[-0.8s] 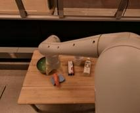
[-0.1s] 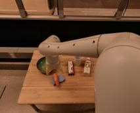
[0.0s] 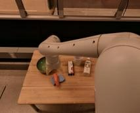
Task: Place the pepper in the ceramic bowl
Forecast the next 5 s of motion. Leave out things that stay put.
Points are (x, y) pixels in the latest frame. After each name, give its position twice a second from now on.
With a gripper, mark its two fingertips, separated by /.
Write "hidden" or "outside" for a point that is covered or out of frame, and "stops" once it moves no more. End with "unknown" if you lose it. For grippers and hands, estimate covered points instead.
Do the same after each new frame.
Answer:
robot's right gripper: (49, 75)/(63, 73) (49, 75)/(63, 73) (49, 75)/(63, 73) (47, 73)/(60, 70) (43, 70)/(55, 64) (44, 71)/(56, 66) (53, 81)/(66, 78) (52, 80)/(64, 77) (51, 81)/(63, 78) (51, 82)/(63, 79) (54, 80)/(60, 78)

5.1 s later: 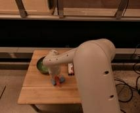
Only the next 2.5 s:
orange-red pepper: (57, 80) (54, 79) (48, 67) (47, 66) (46, 65) (44, 64)
robot's right gripper: (54, 79)/(59, 78) (54, 77)/(54, 76) (47, 66)/(48, 66) (43, 63)/(44, 63) (41, 65)/(46, 62) (38, 67)/(49, 59)

